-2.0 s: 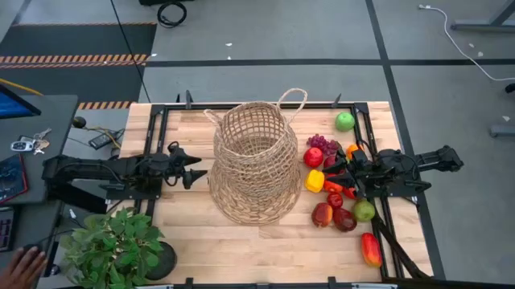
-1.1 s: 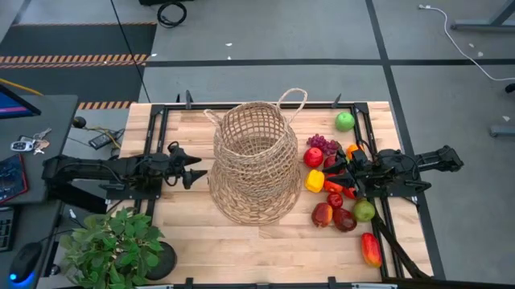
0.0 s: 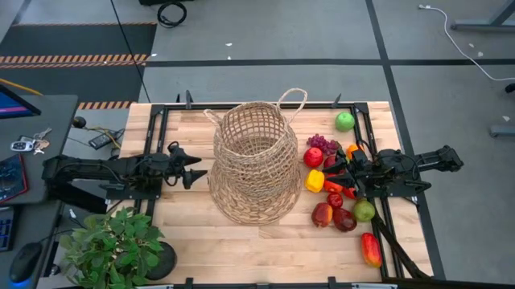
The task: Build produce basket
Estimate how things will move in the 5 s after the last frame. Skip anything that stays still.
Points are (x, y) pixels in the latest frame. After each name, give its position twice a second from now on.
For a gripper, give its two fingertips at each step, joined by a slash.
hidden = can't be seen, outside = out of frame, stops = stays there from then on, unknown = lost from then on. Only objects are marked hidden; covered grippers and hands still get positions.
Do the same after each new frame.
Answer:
robot's right gripper: (325, 178)/(321, 170) (325, 178)/(321, 170) (324, 173)/(321, 165) (340, 131)/(339, 128) (337, 137)/(334, 134) (324, 157)/(327, 152) (315, 184)/(320, 168) (313, 184)/(317, 165) (312, 185)/(316, 166) (311, 186)/(315, 168) (312, 192)/(315, 174)

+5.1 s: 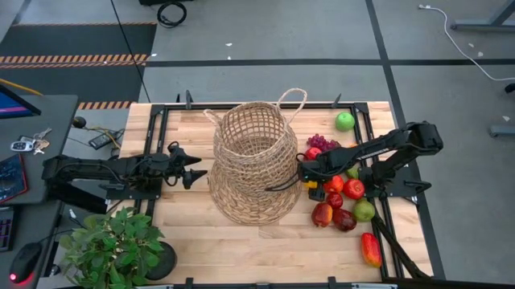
yellow bell pepper: (312, 178) (313, 181) (304, 162) (293, 125) (282, 112) (270, 105) (263, 98) (268, 93) (265, 95) (263, 98) (261, 108)
robot's right gripper: (312, 192)/(315, 175) (312, 194)/(315, 178) (301, 177)/(302, 161) (285, 128)/(285, 106) (268, 139)/(267, 113) (251, 115)/(257, 92) (252, 106)/(262, 83) (257, 92)/(267, 91) (262, 83)/(258, 101) (261, 84)/(257, 102) (253, 99)/(250, 111)

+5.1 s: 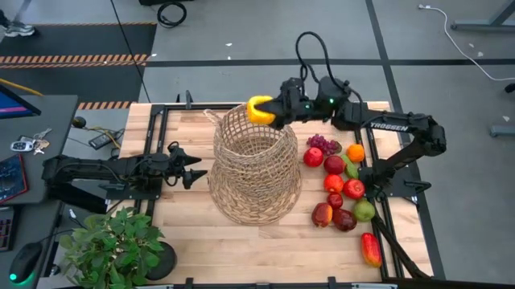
yellow bell pepper: (261, 110) (269, 110) (260, 106) (242, 121) (252, 134) (253, 135) (251, 133) (248, 136) (245, 139) stops
robot's right gripper: (255, 107)/(252, 117) (263, 107)/(257, 115) (252, 102)/(255, 103) (235, 125)/(245, 124) (243, 142)/(257, 136) (247, 146)/(260, 137) (240, 141)/(253, 133) (240, 141)/(253, 133) (238, 143)/(248, 135) (235, 141)/(244, 128) (234, 136)/(246, 126)

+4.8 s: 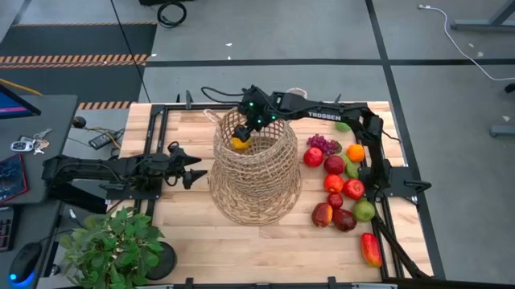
yellow bell pepper: (241, 140) (247, 141) (254, 142) stops
robot's right gripper: (233, 137)/(245, 126) (232, 135)/(244, 125) (230, 135)/(243, 130) (243, 119)/(257, 108) (289, 134)/(302, 119) (319, 138)/(333, 121) (328, 162)/(340, 145) (333, 181)/(344, 164) (329, 188)/(344, 175) (324, 194)/(338, 182) (320, 192)/(332, 182)

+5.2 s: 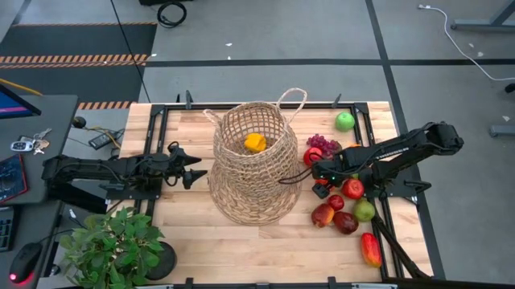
red tomato: (325, 182) (312, 187) (291, 164) (290, 130) (285, 123) (269, 119) (257, 113) (253, 102) (254, 93) (257, 86) (257, 86)
robot's right gripper: (320, 192)/(331, 182) (308, 198)/(316, 187) (287, 173)/(283, 166) (294, 131)/(282, 129) (282, 133)/(280, 125) (266, 137)/(268, 113) (250, 121)/(254, 96) (246, 112)/(252, 89) (251, 90)/(265, 90) (254, 78)/(251, 98) (259, 68)/(250, 89)

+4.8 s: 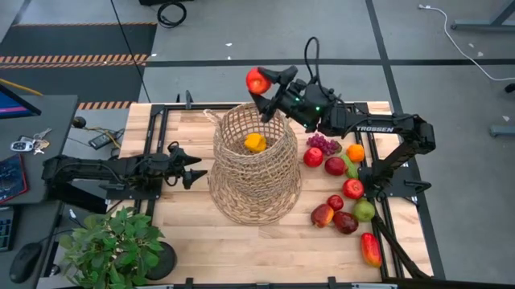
red tomato: (258, 81) (255, 94) (253, 108) (256, 118) (257, 120) (255, 124) (253, 124) (248, 120) (248, 124) (251, 133) (254, 142)
robot's right gripper: (259, 68)/(250, 89) (257, 69)/(250, 89) (242, 108)/(250, 112) (250, 130)/(258, 123) (258, 132)/(268, 120) (249, 133)/(258, 116) (252, 134)/(260, 116) (245, 130)/(252, 112) (246, 128)/(254, 110) (253, 140)/(259, 122) (255, 152)/(257, 133)

